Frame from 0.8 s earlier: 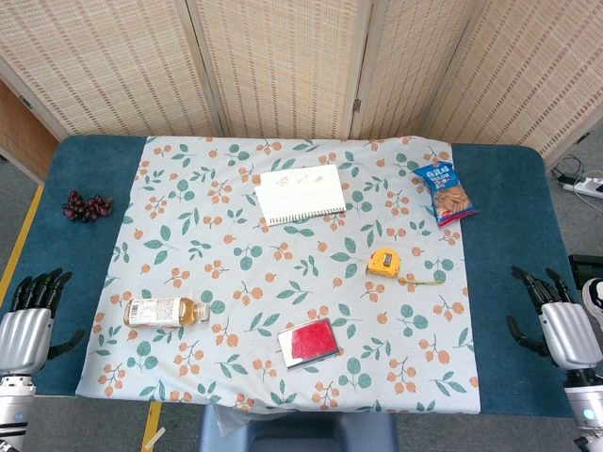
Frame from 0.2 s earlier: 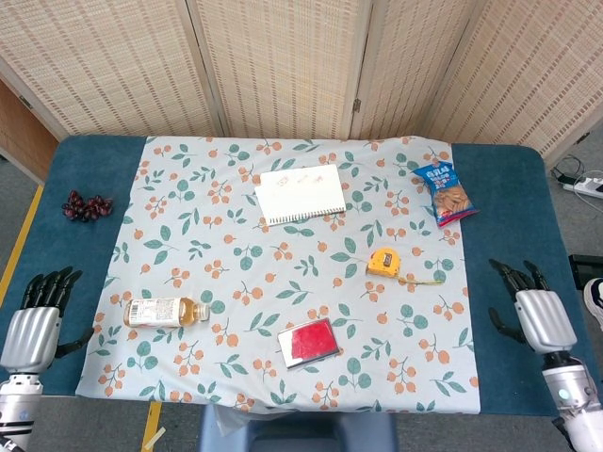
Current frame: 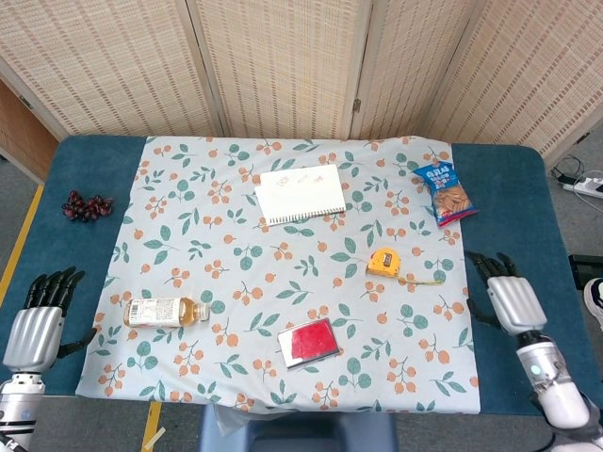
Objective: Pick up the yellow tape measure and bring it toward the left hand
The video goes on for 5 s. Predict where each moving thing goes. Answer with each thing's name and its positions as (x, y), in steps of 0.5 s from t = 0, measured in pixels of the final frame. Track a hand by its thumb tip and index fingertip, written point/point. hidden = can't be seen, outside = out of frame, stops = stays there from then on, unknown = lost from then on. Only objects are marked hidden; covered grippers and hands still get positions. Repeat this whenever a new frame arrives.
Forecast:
yellow tape measure: (383, 263) (383, 263) (383, 263) (375, 263) (342, 260) (293, 264) (280, 270) (277, 275) stops
left robot hand: (95, 330)/(84, 272) (96, 330)/(85, 273) (94, 330)/(83, 273) (108, 319)/(97, 262) (173, 301)/(170, 244) (247, 290)/(255, 232) (273, 291)/(287, 235) (274, 288)/(287, 232) (270, 281)/(281, 229) (267, 277)/(271, 247) (266, 275)/(266, 264)
right robot hand: (469, 299)/(465, 252) (406, 282)/(396, 241) (393, 278)/(382, 240) (378, 276)/(368, 243) (343, 274)/(336, 242) (294, 280)/(286, 245) (282, 287)/(273, 252) (279, 292)/(270, 257) stops

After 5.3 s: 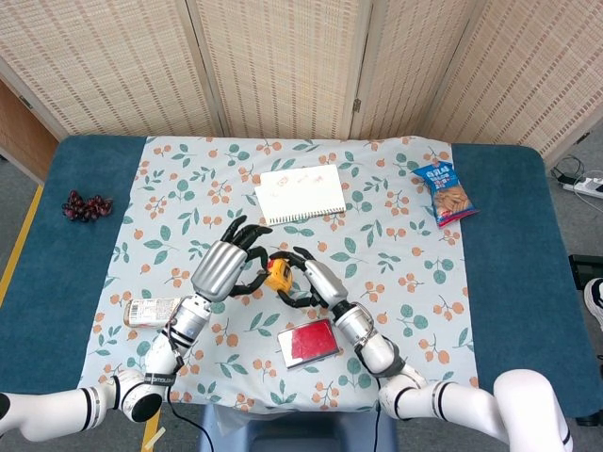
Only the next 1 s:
yellow tape measure: (278, 275) (286, 270) (325, 270)
left robot hand: (266, 273)/(265, 267) (249, 260)/(246, 256) (197, 238)/(195, 234)
right robot hand: (279, 292)/(269, 256) (287, 286)/(278, 252) (327, 286)/(318, 252)

